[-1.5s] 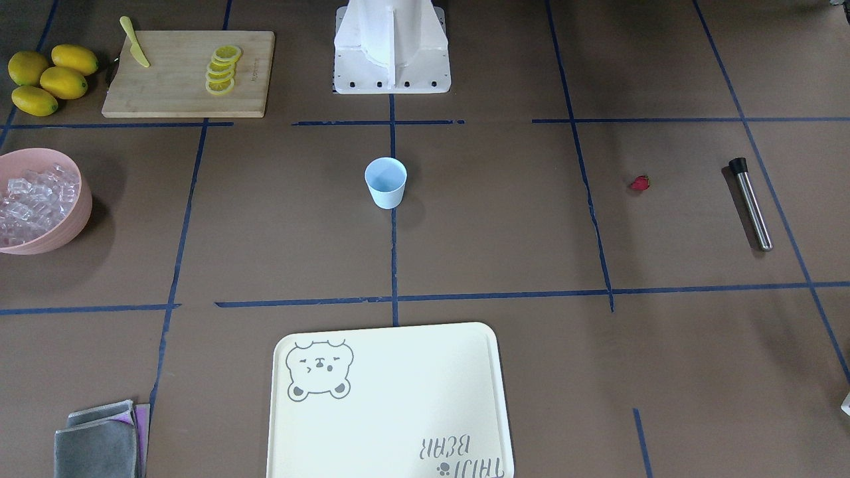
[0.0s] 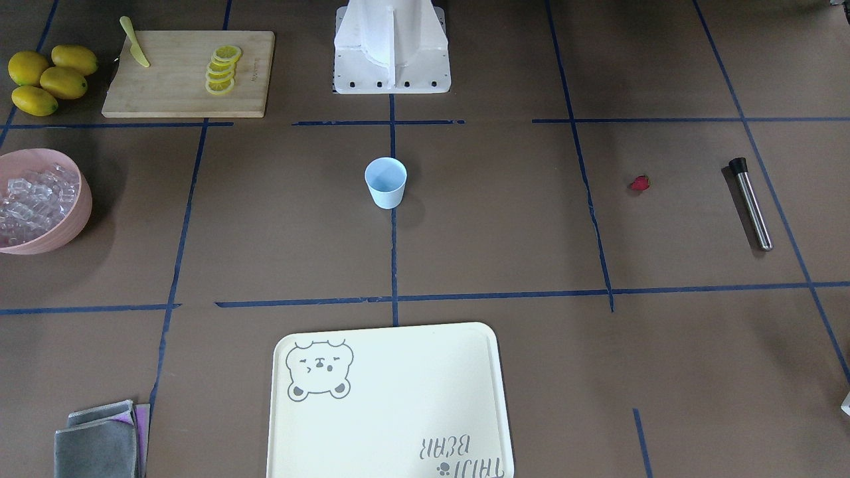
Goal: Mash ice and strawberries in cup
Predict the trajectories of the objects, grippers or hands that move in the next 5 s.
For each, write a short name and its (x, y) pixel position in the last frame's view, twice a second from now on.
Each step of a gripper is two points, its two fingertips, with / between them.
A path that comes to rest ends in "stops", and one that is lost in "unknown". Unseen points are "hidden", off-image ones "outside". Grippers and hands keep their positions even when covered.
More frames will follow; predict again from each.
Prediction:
robot's right gripper: outside (5, 174)/outside (21, 176)/outside (29, 183)/outside (31, 184)/(0, 190) (31, 185)/(0, 190) (34, 184)/(3, 190) (34, 186)/(3, 191) (34, 185)/(3, 191) (27, 187)/(12, 190) (24, 177)/(8, 180)

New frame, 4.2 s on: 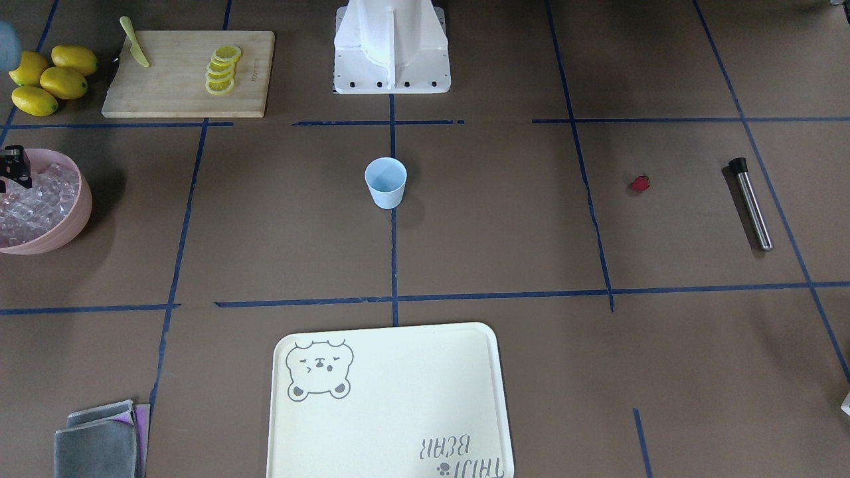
clear ice cube: (16, 187) (15, 186) (36, 179) (60, 171) (92, 163) (199, 164) (307, 164) (382, 166) (385, 169) hidden hidden
robot's right gripper: (33, 186)/(5, 191) (28, 186)/(12, 189) (15, 166)/outside (13, 158)/outside (139, 161)/(121, 164) (300, 151)/(284, 152) (379, 161)/(365, 161) (393, 165)/(379, 165) (394, 166)/(381, 166) (406, 165)/(369, 164) (412, 159)/(361, 158)

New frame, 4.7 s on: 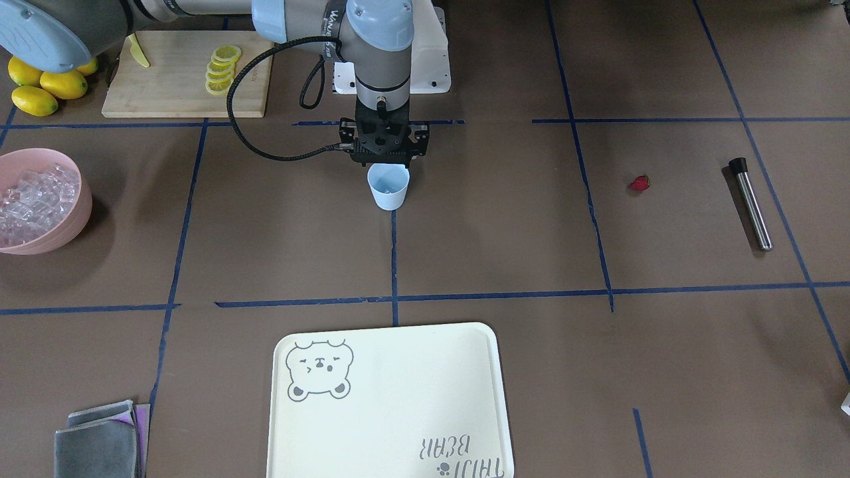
robot's right gripper: (408, 164)/(367, 163) (393, 157)/(339, 157) (296, 162)/(241, 158) (183, 161)/(124, 159) (72, 164)/(6, 167) (41, 186)/outside (26, 205)/outside (23, 213)/outside (32, 212)/outside (43, 211)/(3, 213) (40, 212)/(3, 214)

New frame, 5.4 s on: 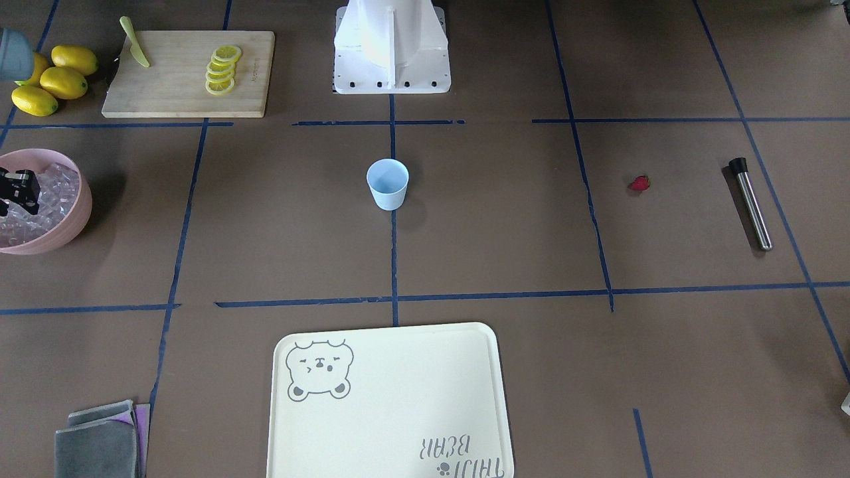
clear ice cube: (20, 212) (10, 212) (37, 206) (94, 200) (166, 190) (261, 174) (356, 158) (376, 159) (383, 163) (387, 170) (387, 181)
robot's right gripper: (38, 213)/(8, 214) (27, 213)/(9, 214) outside (56, 203)/(37, 206) (199, 188)/(182, 191) (321, 154)/(305, 156) (375, 156)/(359, 157) (389, 159)/(373, 160) (398, 164)/(382, 165) (402, 164)/(378, 166) (411, 162)/(365, 164)

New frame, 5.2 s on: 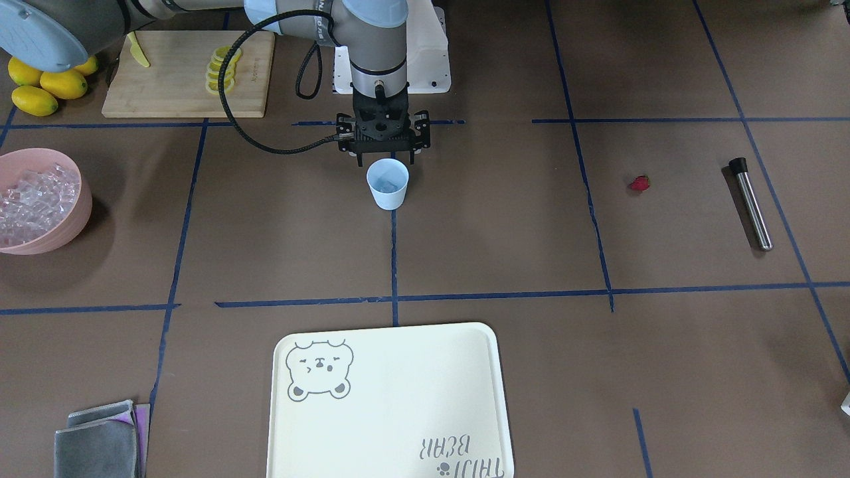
robot's right gripper: (404, 162)/(353, 164) (303, 168)/(245, 169) (163, 190)/(103, 187) (53, 188)/outside (24, 190)/outside (27, 196)/outside (49, 196)/outside (52, 194)/(8, 199) (54, 195)/(17, 199) (56, 195)/(19, 199) (55, 195)/(25, 199)

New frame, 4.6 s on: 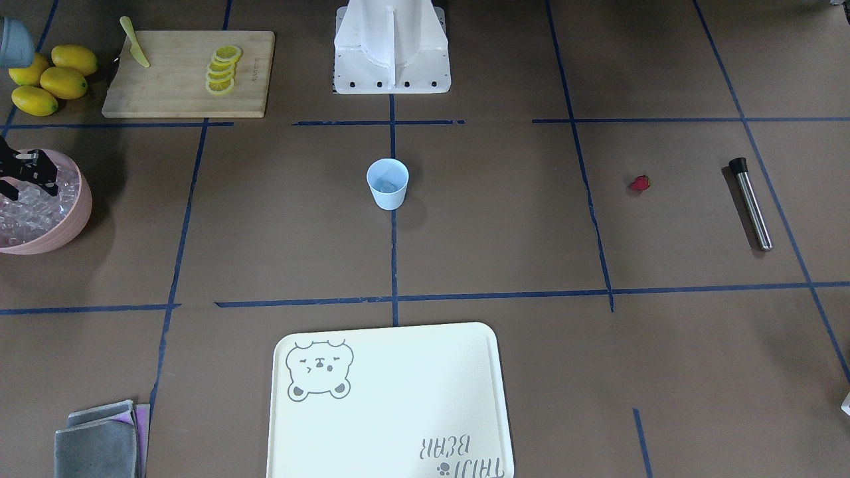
clear ice cube: (36, 195) (34, 190) (33, 186) (81, 179) (182, 172) (282, 164) (349, 161) (370, 165) (386, 170) (386, 175) (386, 180)
robot's right gripper: (56, 195)/(20, 199) (51, 196)/(31, 199) (49, 195)/(34, 197) (54, 177)/(38, 179) (132, 182)/(116, 185) (279, 163)/(263, 165) (373, 164)/(359, 164) (394, 169)/(380, 169) (395, 169)/(380, 169) (405, 166)/(369, 166) (412, 162)/(363, 161)

